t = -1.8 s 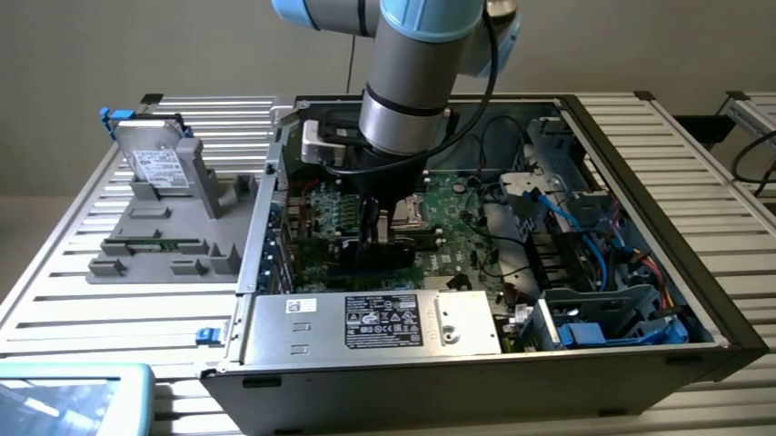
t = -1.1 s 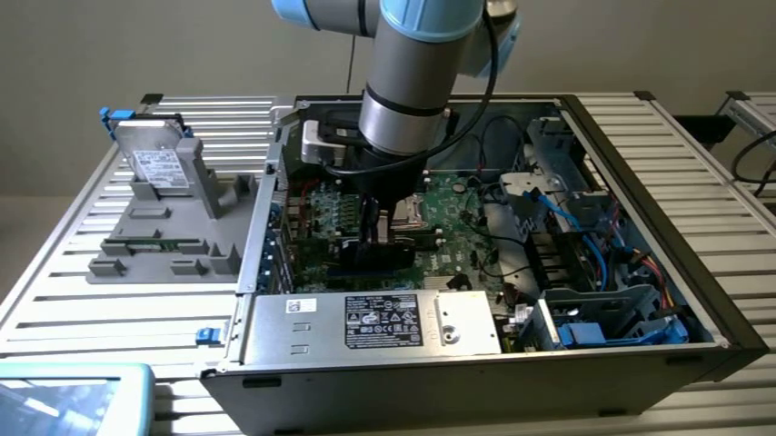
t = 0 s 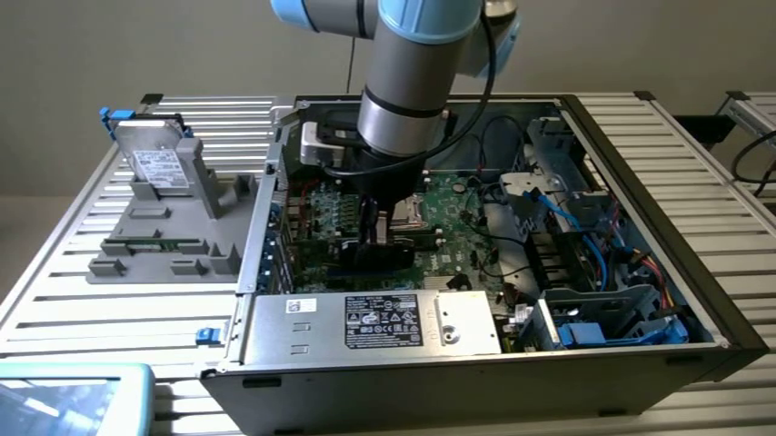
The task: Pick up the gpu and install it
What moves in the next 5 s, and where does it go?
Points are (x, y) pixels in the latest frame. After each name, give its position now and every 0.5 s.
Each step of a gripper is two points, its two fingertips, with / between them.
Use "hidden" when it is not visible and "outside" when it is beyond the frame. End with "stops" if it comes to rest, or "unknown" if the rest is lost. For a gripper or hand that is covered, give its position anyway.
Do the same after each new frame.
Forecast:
gripper: (361, 251)/(361, 262) (360, 251)/(361, 262) (360, 252)/(361, 262) (361, 252)/(362, 262) (361, 252)/(362, 262) (361, 252)/(362, 262) (361, 252)/(362, 262) (361, 249)/(362, 264) (363, 244)/(365, 263) (364, 235)/(366, 255) (366, 230)/(368, 249)

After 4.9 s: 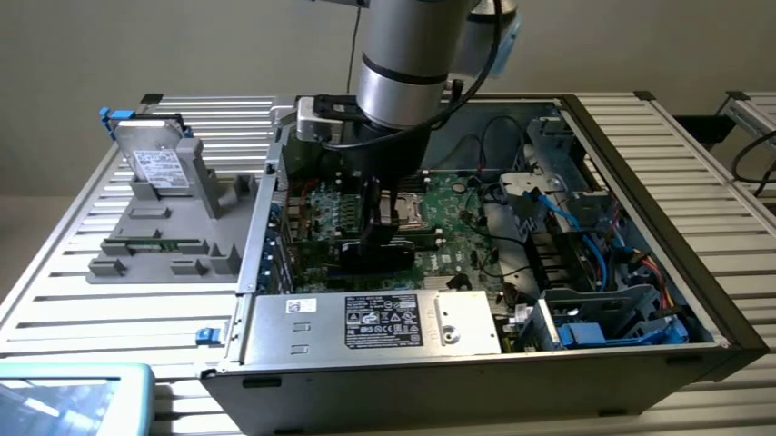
gripper: (366, 231)/(367, 250) (365, 224)/(367, 243) (360, 219)/(361, 239) (363, 219)/(365, 239) (363, 219)/(365, 239) (363, 219)/(365, 238) (363, 222)/(364, 236) (363, 228)/(363, 230) (364, 229)/(364, 230) (359, 230)/(359, 231) (353, 231)/(353, 232)

